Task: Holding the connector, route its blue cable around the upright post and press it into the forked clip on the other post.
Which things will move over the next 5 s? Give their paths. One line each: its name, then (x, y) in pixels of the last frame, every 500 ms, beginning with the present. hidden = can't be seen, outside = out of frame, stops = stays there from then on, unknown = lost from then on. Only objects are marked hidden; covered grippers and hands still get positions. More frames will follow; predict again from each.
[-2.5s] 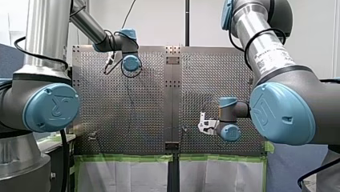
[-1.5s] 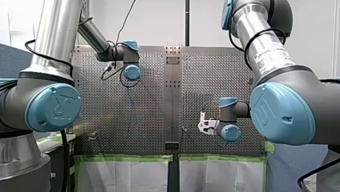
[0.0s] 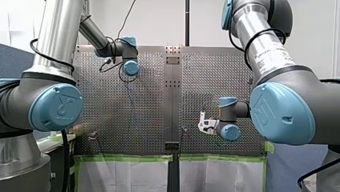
robot's left gripper: (127, 68) (128, 66) (127, 65) (129, 67) (130, 73) (131, 84) (132, 90) (134, 102) (134, 110) (135, 112) (134, 121)

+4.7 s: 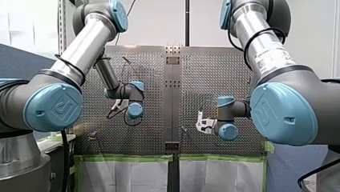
robot's left gripper: (135, 114) (134, 122) (134, 128) (136, 135) (143, 138) (150, 140) (156, 137) (160, 134) (157, 134) (158, 134) (162, 131)
robot's right gripper: (210, 122) (210, 122) (209, 122) (209, 122) (209, 122) (209, 121) (209, 121) (208, 121) (205, 122) (203, 122) (200, 122)

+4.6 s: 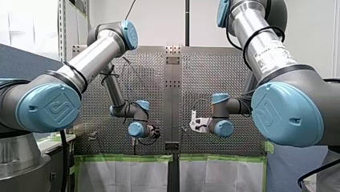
blue cable with connector: (152, 131) (152, 131) (152, 130) (152, 130) (152, 130) (152, 130) (152, 130) (152, 132) (152, 134) (152, 137) (153, 138)
robot's left gripper: (158, 133) (162, 130) (163, 129) (166, 128) (168, 128) (166, 127) (167, 126) (168, 127) (170, 127) (169, 133) (170, 133)
robot's right gripper: (202, 122) (200, 121) (199, 121) (199, 122) (199, 122) (199, 122) (198, 122) (200, 124) (201, 130) (203, 131) (204, 135)

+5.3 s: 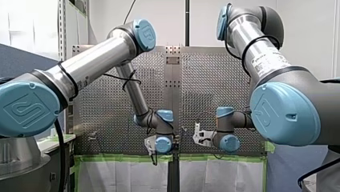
robot's right gripper: (205, 135) (204, 136) (205, 139) (206, 138) (209, 135) (211, 135) (212, 134) (213, 134) (214, 133) stops

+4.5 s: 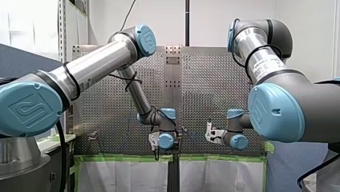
robot's left gripper: (174, 132) (174, 132) (174, 139) (173, 133) (172, 132) (172, 133) (170, 135) (176, 129) (177, 135) stops

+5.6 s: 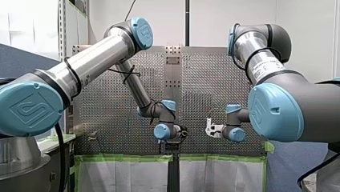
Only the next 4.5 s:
robot's left gripper: (186, 132) (186, 132) (184, 132) (183, 133) (179, 129) (177, 119) (173, 110) (168, 106) (163, 100) (153, 97)

